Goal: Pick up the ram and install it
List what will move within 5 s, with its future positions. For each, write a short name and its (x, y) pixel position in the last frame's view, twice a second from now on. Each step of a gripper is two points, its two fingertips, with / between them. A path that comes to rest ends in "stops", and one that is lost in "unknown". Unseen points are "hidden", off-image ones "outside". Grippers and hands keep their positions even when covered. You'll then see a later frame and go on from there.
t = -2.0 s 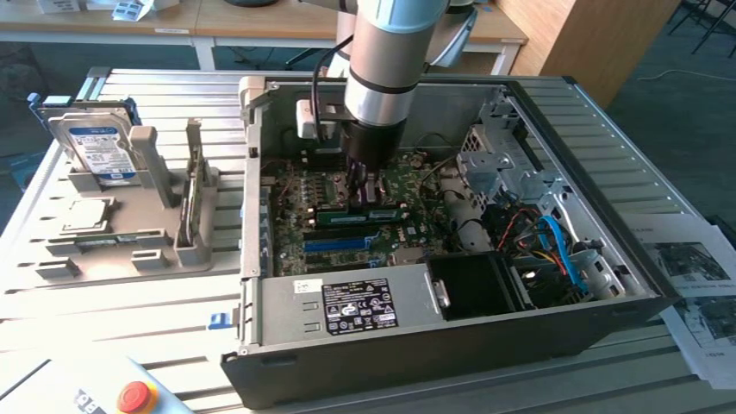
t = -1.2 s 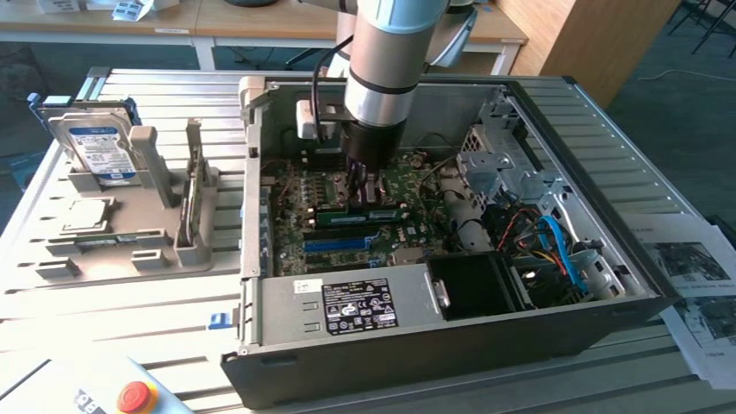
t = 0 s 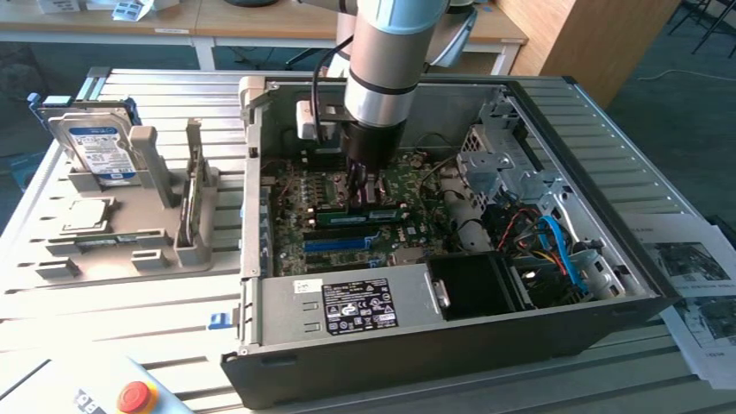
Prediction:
gripper: (352, 214)/(352, 214) (352, 214)/(352, 214) (352, 215)/(352, 215) (352, 215)/(352, 215) (352, 215)/(352, 215) (352, 215)/(352, 215) (352, 215)/(352, 215) (352, 212)/(352, 212) (353, 207)/(353, 207) (354, 201)/(354, 201) (355, 195)/(355, 195)

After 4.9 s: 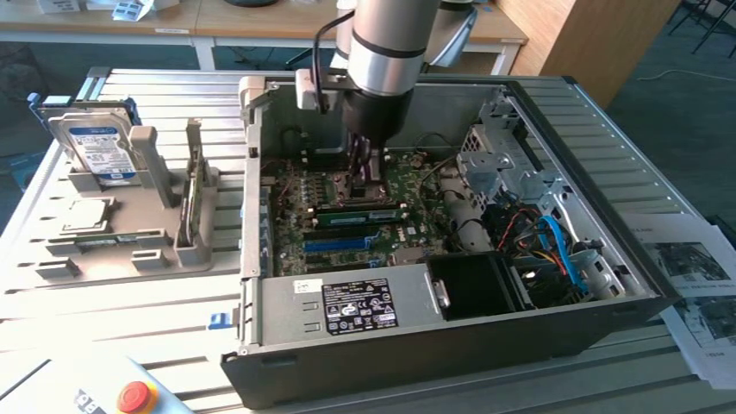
gripper: (354, 196)/(354, 196) (355, 189)/(355, 189) (356, 182)/(356, 182) (357, 176)/(357, 176) (358, 169)/(358, 169) (359, 163)/(359, 163) (359, 163)/(359, 163) (360, 163)/(360, 163) (364, 163)/(364, 163) stops

